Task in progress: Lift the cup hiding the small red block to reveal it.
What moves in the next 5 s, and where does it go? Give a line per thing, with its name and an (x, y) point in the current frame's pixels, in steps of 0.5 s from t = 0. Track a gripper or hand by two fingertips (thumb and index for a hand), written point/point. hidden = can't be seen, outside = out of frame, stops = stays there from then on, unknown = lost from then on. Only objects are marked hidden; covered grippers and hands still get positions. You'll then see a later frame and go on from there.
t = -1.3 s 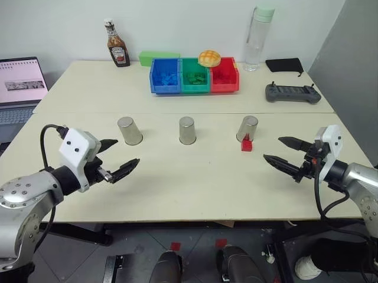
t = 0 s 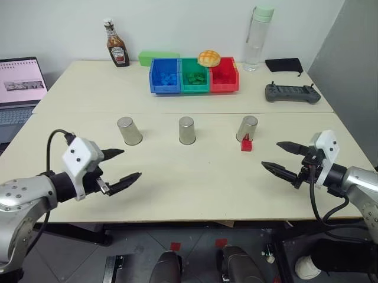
metal cup: (247, 129) (248, 134) (248, 139) (247, 138) (247, 137) (226, 136) (201, 134) (191, 133) stops
metal cup: (187, 131) (187, 131) (187, 131) (187, 131) (187, 131) (209, 132) (236, 133) (247, 133) stops
left gripper: (125, 151)/(142, 173) (125, 145)/(142, 167) (130, 143)/(145, 166) (135, 144)/(149, 167) (136, 144)/(151, 167) (135, 144)/(149, 167) (134, 144)/(148, 167) (133, 141)/(148, 162) (152, 135)/(167, 154) (174, 128)/(188, 144) (188, 123)/(202, 137)
right gripper: (276, 143)/(261, 162) (279, 149)/(263, 166) (281, 153)/(265, 171) (283, 153)/(267, 171) (284, 152)/(268, 170) (279, 150)/(263, 168) (273, 147)/(258, 165) (264, 143)/(249, 162) (251, 143)/(237, 164) (245, 145)/(232, 168) (244, 145)/(231, 168)
hand on the left: outside outside (260, 137)/(244, 134) (261, 138)/(241, 129) (265, 139)/(240, 114) (239, 142)/(220, 128) (211, 140)/(197, 134) outside outside outside outside

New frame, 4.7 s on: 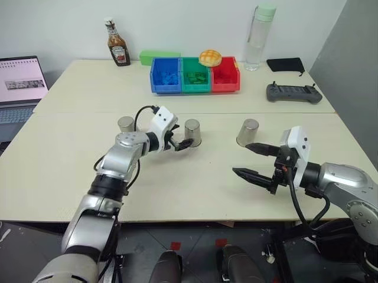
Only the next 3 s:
metal cup: (192, 133) (192, 133) (186, 127) (159, 116) (157, 129) stops
left gripper: (180, 126)/(194, 140) (191, 123)/(205, 136) (187, 121)/(198, 129) (159, 110)/(171, 117) (156, 118)/(169, 126) (151, 100)/(170, 110) (144, 84)/(168, 97)
right gripper: (245, 146)/(232, 169) (243, 145)/(231, 168) (241, 145)/(229, 169) (237, 147)/(226, 172) (234, 146)/(224, 171) (235, 144)/(224, 169) (237, 140)/(226, 165)

